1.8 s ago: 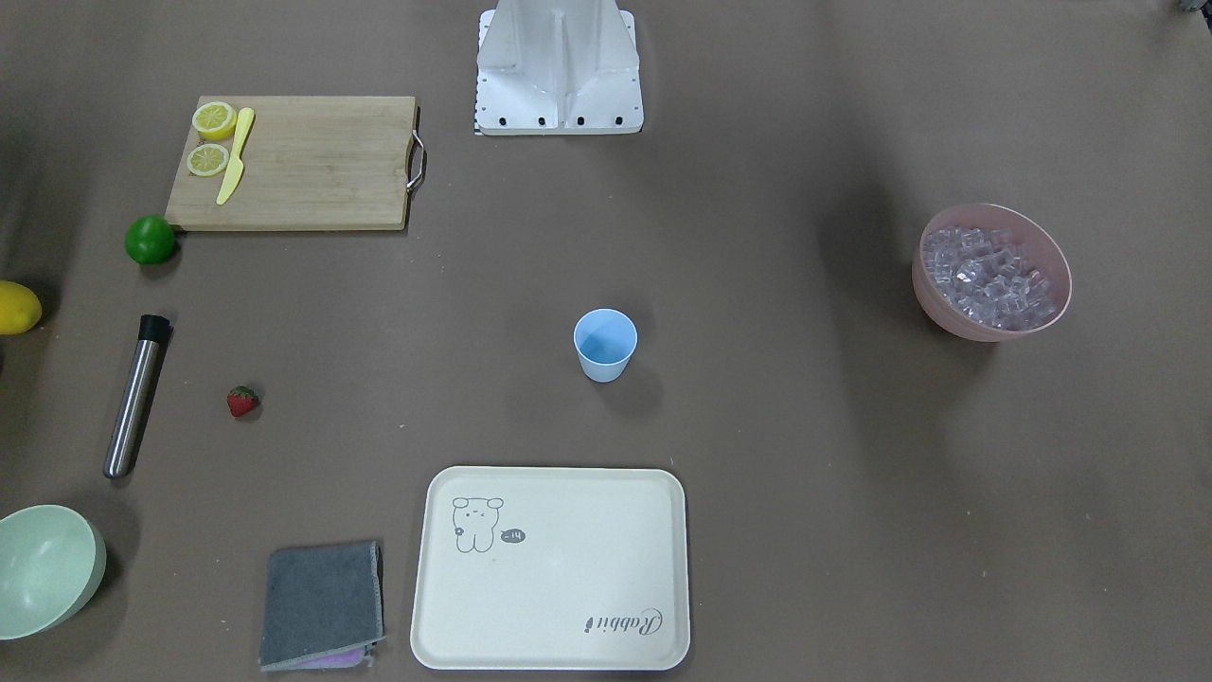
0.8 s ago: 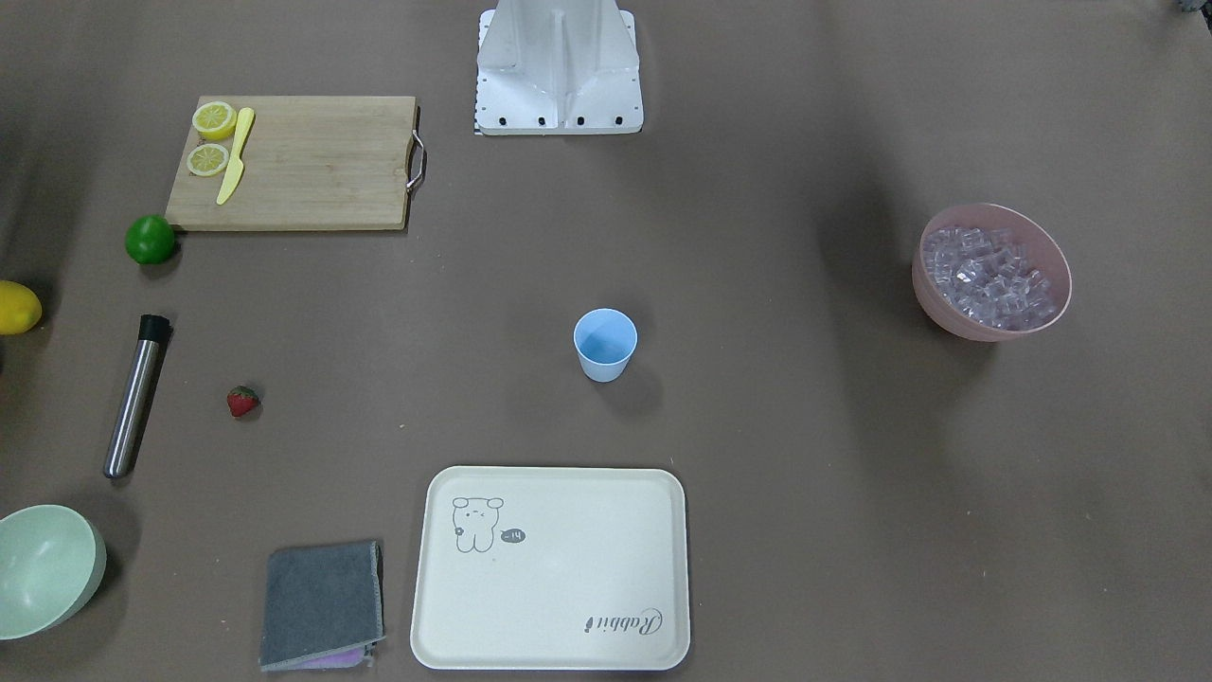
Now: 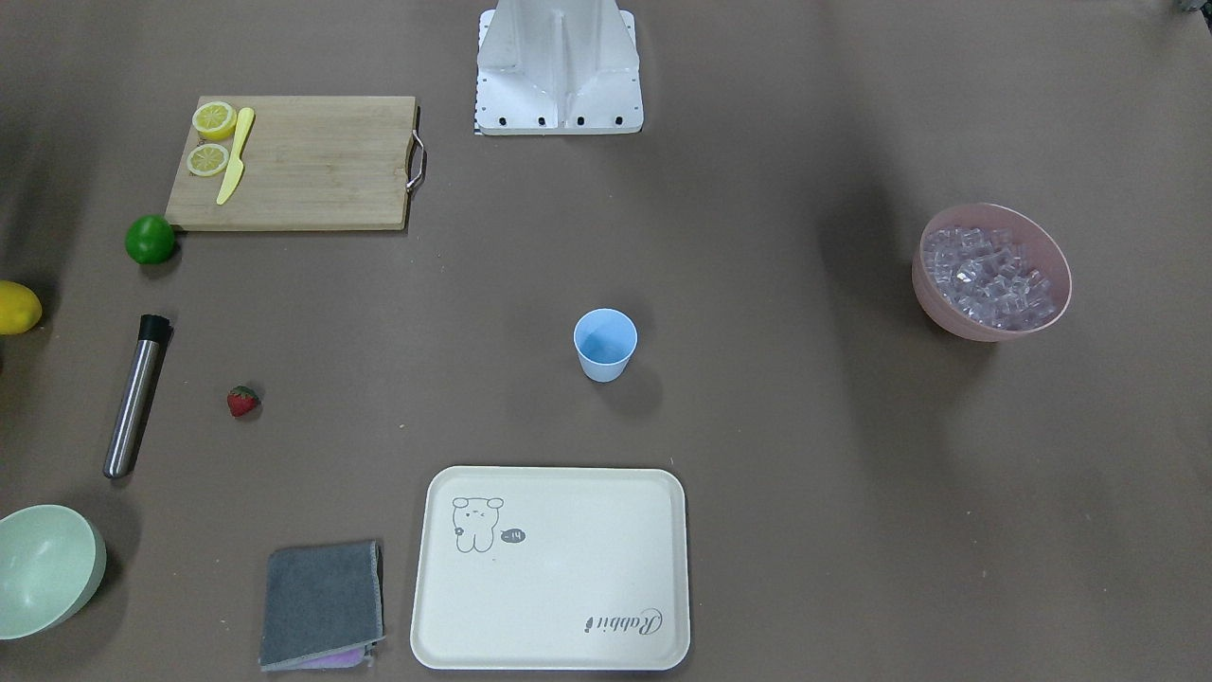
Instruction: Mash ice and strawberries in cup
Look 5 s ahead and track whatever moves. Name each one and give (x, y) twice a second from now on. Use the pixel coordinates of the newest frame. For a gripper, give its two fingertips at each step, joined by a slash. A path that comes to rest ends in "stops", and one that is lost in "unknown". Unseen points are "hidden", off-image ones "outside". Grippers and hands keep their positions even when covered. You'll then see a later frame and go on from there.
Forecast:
robot's left gripper: outside outside outside outside outside outside outside outside (1202, 265)/(1134, 265) (1093, 256)/(1032, 260) (1046, 257)/(993, 263)

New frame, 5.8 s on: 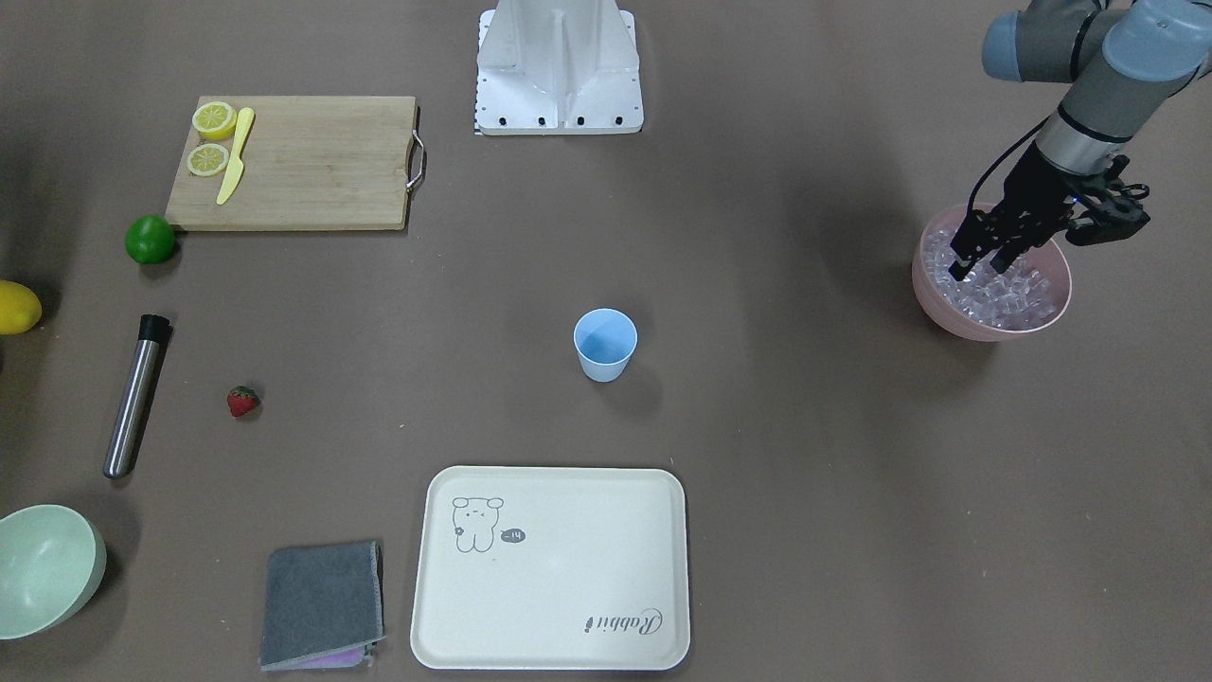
clear ice cube: (951, 267) (951, 267) (951, 267) (951, 267) (951, 267) (951, 267) (947, 267) (956, 266) (969, 263) (958, 266) (861, 289)
robot's left gripper: (992, 272)/(957, 278) (976, 270)/(936, 277) (964, 268)/(926, 274) (970, 263)/(932, 270) (968, 263)/(931, 269) (967, 264)/(929, 270) (961, 264)/(926, 269) (947, 265)/(933, 268) (956, 264)/(944, 266) (999, 259)/(987, 261) (981, 283)/(969, 285)

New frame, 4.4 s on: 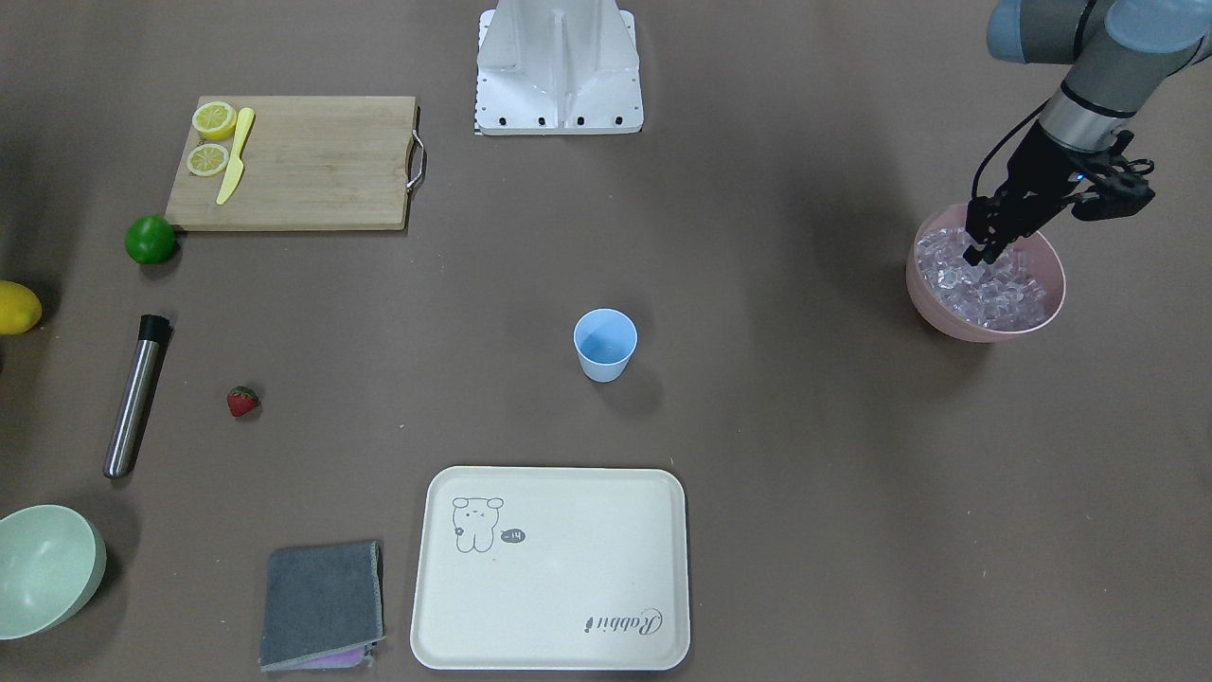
clear ice cube: (979, 261) (883, 284) (787, 307) (691, 329) (644, 330) hidden hidden hidden hidden hidden hidden
robot's left gripper: (983, 262)/(971, 264) (1003, 272)/(991, 273) (851, 315)/(838, 318) (698, 330)/(684, 333) (637, 332)/(622, 335) (620, 336)/(604, 338) (639, 323)/(587, 331) (756, 296)/(686, 301) (940, 275)/(868, 278) (1017, 272)/(954, 271) (1014, 280)/(957, 278)

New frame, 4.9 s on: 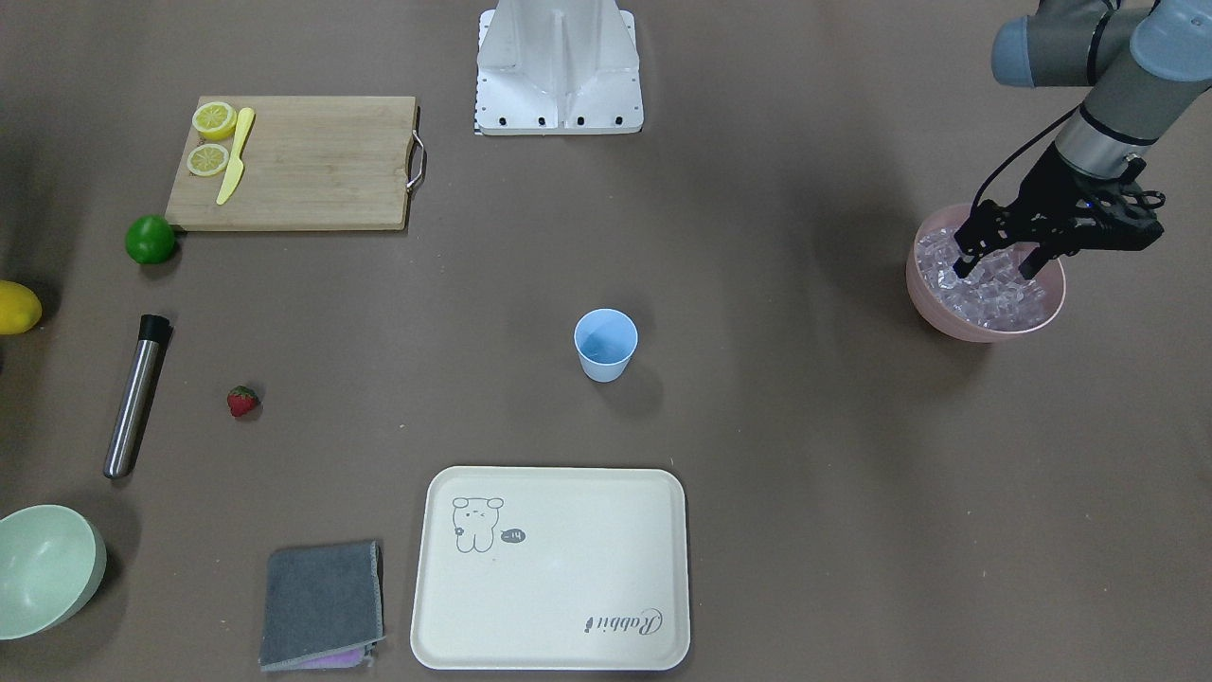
clear ice cube: (951, 282) (951, 282) (951, 282) (951, 282) (951, 282) (951, 282) (951, 282) (953, 280) (950, 279) (852, 294) (754, 310)
robot's left gripper: (1016, 279)/(957, 277) (1000, 283)/(946, 281) (989, 282)/(939, 280) (982, 283)/(935, 280) (976, 282)/(930, 280) (970, 286)/(931, 283) (958, 282)/(933, 279) (953, 280)/(938, 279) (976, 272)/(962, 271) (994, 287)/(980, 286) (826, 335)/(813, 334)

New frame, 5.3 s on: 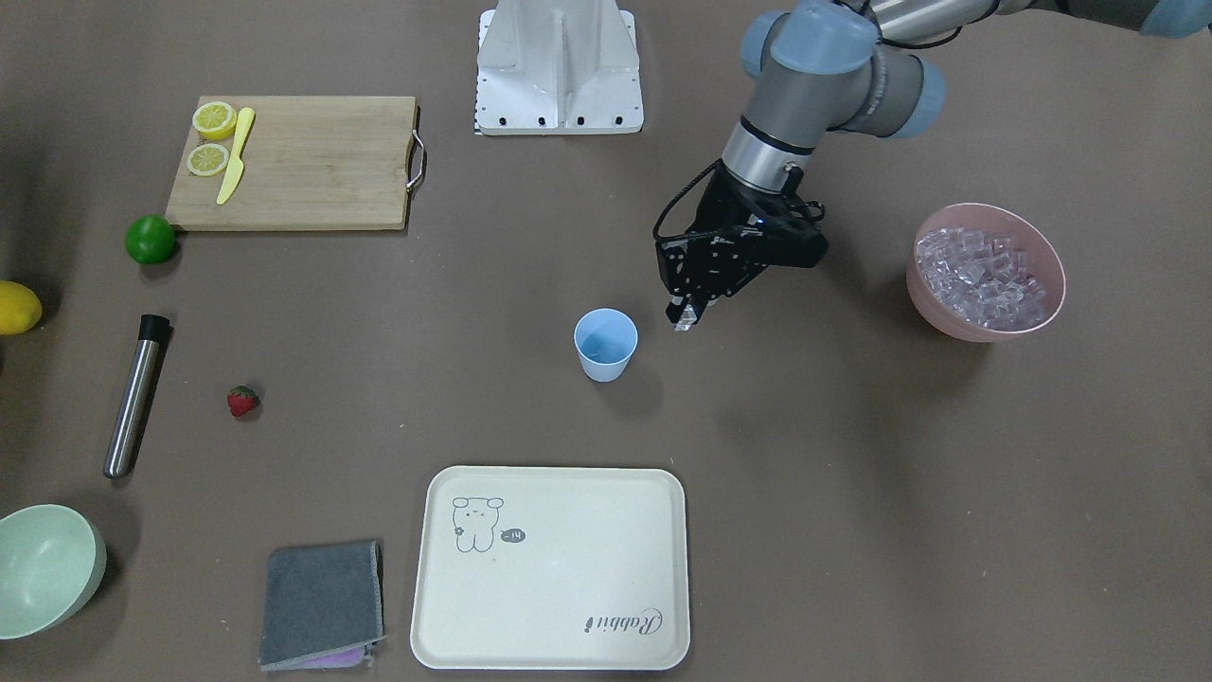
clear ice cube: (686, 320) (656, 333) (627, 346) (614, 352) stops
robot's left gripper: (690, 323)/(675, 322) (628, 330)/(613, 330) (619, 331)/(601, 331) (664, 313)/(602, 312) (874, 282)/(801, 280) (1032, 262)/(964, 256) (1054, 264)/(990, 258) (1039, 267)/(976, 260) (1019, 267)/(958, 259) (1004, 276)/(954, 269) (1000, 282)/(954, 276)

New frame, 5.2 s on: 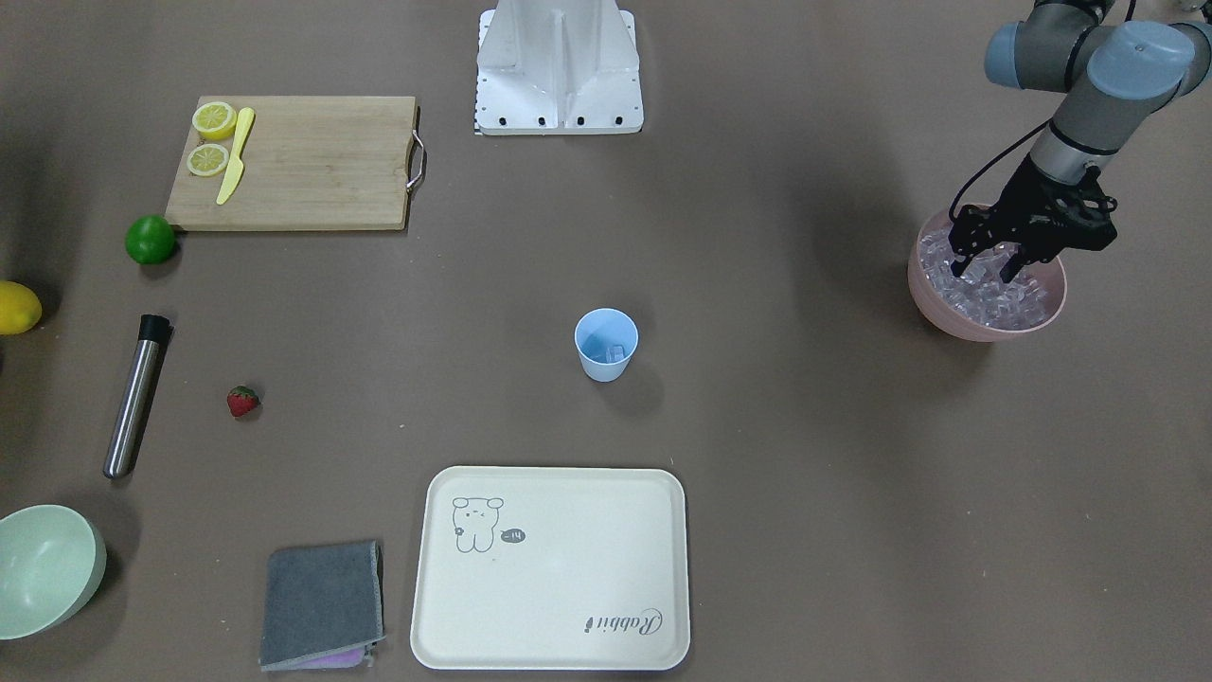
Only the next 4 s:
clear ice cube: (972, 271) (972, 272) (973, 272) (973, 273) (977, 282) (981, 291) (907, 299) (761, 305) (621, 311)
robot's left gripper: (1001, 280)/(955, 275) (999, 279)/(953, 274) (990, 279)/(952, 274) (981, 277)/(956, 273) (991, 260)/(975, 258) (1021, 271)/(1003, 269) (903, 316)/(885, 315) (709, 298)/(690, 296) (628, 316)/(608, 314)

